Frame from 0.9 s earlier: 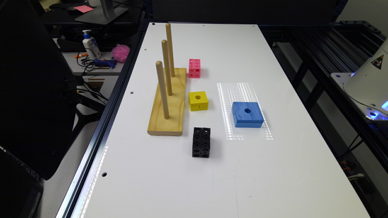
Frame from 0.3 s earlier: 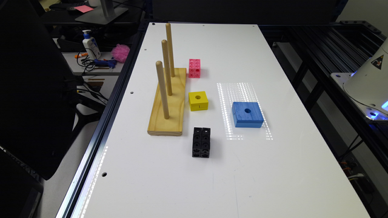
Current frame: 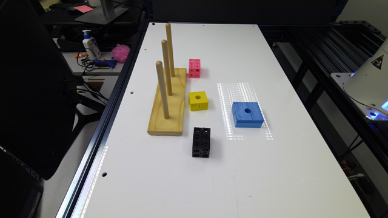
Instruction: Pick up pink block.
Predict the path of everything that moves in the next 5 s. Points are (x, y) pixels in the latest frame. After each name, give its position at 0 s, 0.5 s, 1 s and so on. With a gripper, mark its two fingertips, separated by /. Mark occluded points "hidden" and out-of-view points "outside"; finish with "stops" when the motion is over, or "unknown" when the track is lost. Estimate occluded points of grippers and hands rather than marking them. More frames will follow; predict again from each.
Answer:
white robot gripper: outside outside (209, 27)/(206, 14) (205, 42)/(202, 29) (201, 56)/(199, 41) (199, 66)/(198, 52) (196, 69)/(196, 54) (194, 76)/(194, 61) (192, 80)/(192, 65) stops

